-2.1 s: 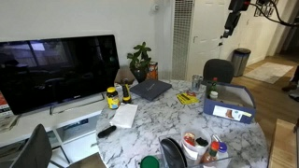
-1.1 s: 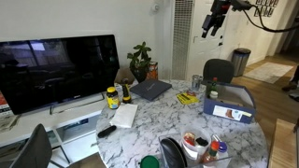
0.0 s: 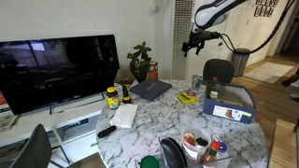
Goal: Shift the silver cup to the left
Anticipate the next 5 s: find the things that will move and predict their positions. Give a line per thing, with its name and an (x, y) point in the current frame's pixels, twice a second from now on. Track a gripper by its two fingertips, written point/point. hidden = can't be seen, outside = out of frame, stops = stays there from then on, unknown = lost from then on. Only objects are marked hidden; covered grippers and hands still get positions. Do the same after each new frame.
silver cup: (197, 82) (197, 82) (197, 82) (197, 82) (197, 83) (197, 83) (198, 83) (199, 83) (200, 83) (201, 82) (202, 76)
gripper: (197, 55)/(186, 57) (195, 62)/(185, 66) (199, 65)/(190, 70) (202, 71)/(194, 76) (200, 76)/(196, 78) (200, 75)/(196, 77) (201, 68)/(193, 74) (200, 77)/(194, 82) (198, 78)/(196, 80) (199, 78)/(198, 79) (199, 69)/(198, 70)

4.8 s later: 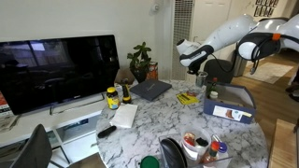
silver cup: (201, 79) (203, 72) (202, 74) (197, 82) (193, 92) (193, 96) (175, 109) (154, 102) (140, 93) (153, 112) (157, 119)
gripper: (198, 74)/(198, 75) (201, 66)/(201, 66) (200, 67)/(200, 68) (197, 74)/(197, 74) (193, 84)/(193, 85) (195, 87)/(195, 88) (179, 104)/(180, 105) (160, 96)/(161, 97) (144, 91)/(145, 92) (158, 113)/(159, 114) (161, 114)/(161, 115)

